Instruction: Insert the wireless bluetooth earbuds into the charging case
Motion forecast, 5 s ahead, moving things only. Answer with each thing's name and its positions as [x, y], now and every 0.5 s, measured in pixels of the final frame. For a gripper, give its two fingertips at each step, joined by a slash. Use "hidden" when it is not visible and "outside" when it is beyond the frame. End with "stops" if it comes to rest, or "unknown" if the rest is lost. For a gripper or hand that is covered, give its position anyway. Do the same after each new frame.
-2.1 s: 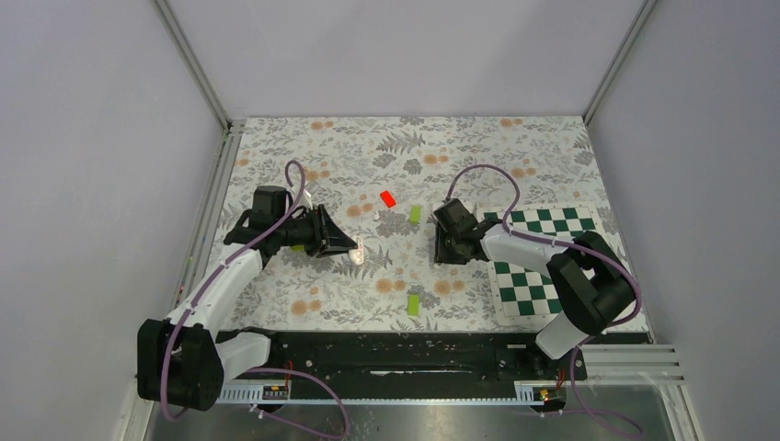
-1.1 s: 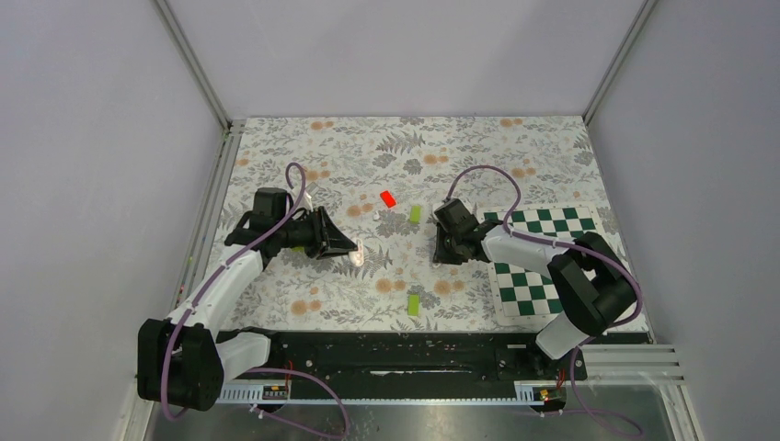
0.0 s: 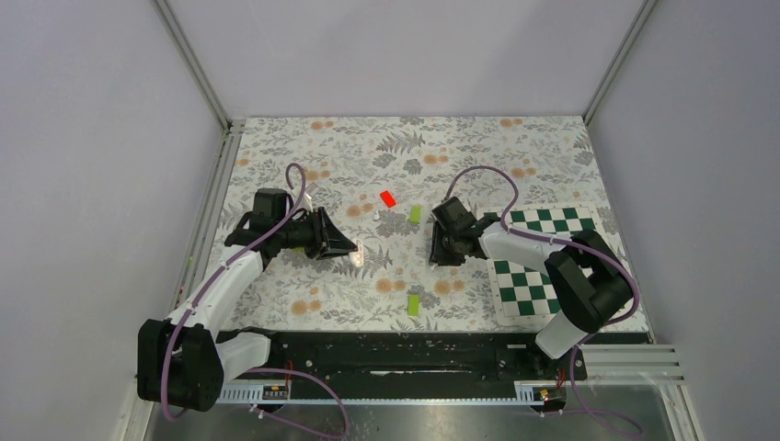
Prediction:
white oval charging case: [357, 253] [357, 256] [358, 257] [367, 245] [375, 232] [380, 224] stops
small white earbud: [435, 263] [435, 263] [431, 256] hidden hidden hidden hidden hidden [385, 233] hidden hidden
robot's left gripper: [353, 250]/[356, 247] [353, 252]/[356, 249] [354, 252]/[357, 250] [369, 231]/[371, 231] [376, 225]/[378, 224] stops
robot's right gripper: [431, 261]/[439, 262] [433, 261]/[435, 261] [434, 252]/[435, 252] [417, 238]/[418, 238] [402, 236]/[403, 236] [392, 238]/[393, 238] [388, 231]/[389, 231] stops

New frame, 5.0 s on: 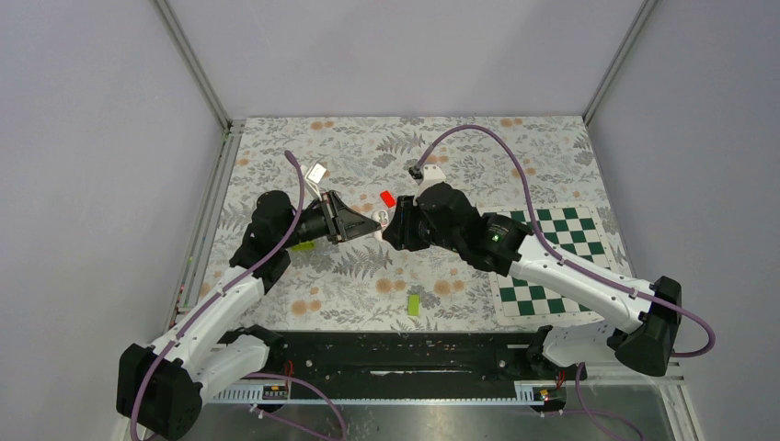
white oval charging case: [383, 225] [384, 228] [395, 237] [400, 239] [400, 236] [399, 237] [399, 237] [399, 238] [399, 238] [405, 236] [441, 226]
small white earbud: hidden [386, 233] [397, 243] [402, 245] hidden hidden hidden hidden hidden hidden hidden
robot's left gripper: [378, 225]/[380, 224] [379, 227]/[382, 227] [390, 235]/[391, 236] [395, 236]/[396, 236] [395, 234]/[397, 234] [393, 240]/[395, 240] [395, 237]/[396, 236] [396, 236]/[397, 236] [396, 236]/[397, 236] [393, 234]/[400, 234] [344, 204]/[368, 210]
robot's right gripper: [384, 234]/[394, 232] [412, 213]/[438, 210] [416, 229]/[424, 232] [392, 221]/[396, 225] [402, 235]/[405, 238] [415, 232]/[424, 234] [405, 237]/[410, 238] [402, 237]/[405, 238] [400, 237]/[402, 238] [401, 237]/[404, 238] [450, 215]/[457, 218]

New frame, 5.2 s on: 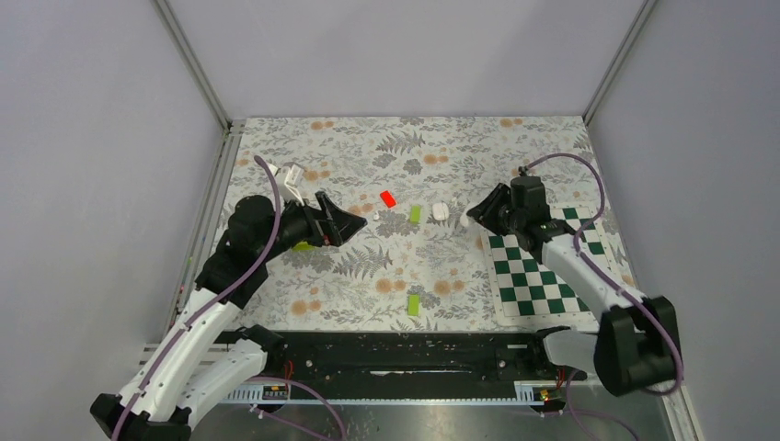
white oval charging case: [466, 218] [472, 195] [486, 197] hidden hidden hidden hidden hidden [489, 197] stops
white square charging case: [440, 212] [440, 212] [440, 212] [440, 212] [440, 212] [440, 212] [440, 212] [439, 218] [423, 249] [410, 255] [405, 254]
robot's left gripper: [340, 216]/[365, 219] [346, 229]/[371, 227] [350, 234]/[374, 233] [351, 234]/[376, 232] [350, 231]/[375, 230] [348, 229]/[372, 229] [348, 231]/[372, 230] [348, 232]/[373, 232] [358, 237]/[380, 227] [379, 246]/[391, 235] [393, 253]/[402, 243]
robot's right gripper: [469, 212]/[476, 217] [474, 187]/[480, 193] [476, 187]/[490, 200] [466, 196]/[486, 207] [436, 205]/[458, 207] [434, 218]/[448, 217] [428, 209]/[449, 206] [430, 217]/[446, 214] [413, 245]/[428, 241] [405, 259]/[419, 253] [400, 260]/[414, 254]

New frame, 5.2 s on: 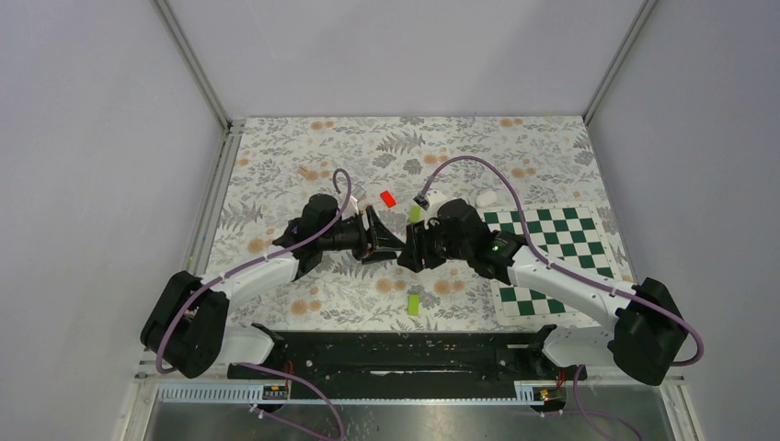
robot's left gripper: [398, 255]/[406, 247] [404, 254]/[407, 251] [404, 252]/[406, 250] [405, 243]/[405, 244] stops
robot's right gripper: [399, 261]/[413, 254] [397, 261]/[415, 254] [430, 223]/[452, 216] [419, 236]/[425, 234] [415, 241]/[416, 239] [415, 241]/[414, 240] [419, 243]/[418, 242] [422, 246]/[420, 243] [412, 245]/[416, 243] [407, 250]/[410, 246] [408, 242]/[418, 240]

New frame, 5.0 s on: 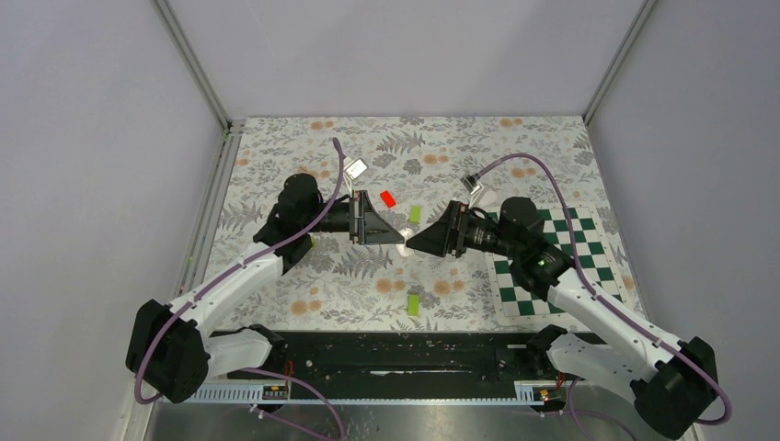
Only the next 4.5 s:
white square charging case: [406, 244] [407, 246] [407, 248] [407, 248] [407, 247] [407, 247] [407, 247] [406, 244] [400, 231] [382, 213]
robot's left gripper: [403, 238]/[404, 238] [402, 239]/[403, 240] [403, 242]/[404, 243] [402, 243]/[403, 244] [402, 242]/[403, 243] [402, 242]/[403, 243] [402, 242]/[403, 243] [403, 242]/[404, 243] [401, 238]/[401, 240] [383, 211]/[385, 217]
robot's right gripper: [406, 242]/[416, 241] [404, 250]/[408, 248] [408, 255]/[412, 250] [411, 256]/[416, 250] [412, 255]/[416, 249] [411, 255]/[416, 249] [411, 253]/[417, 247] [414, 249]/[420, 242] [415, 245]/[419, 236] [423, 233]/[425, 217]

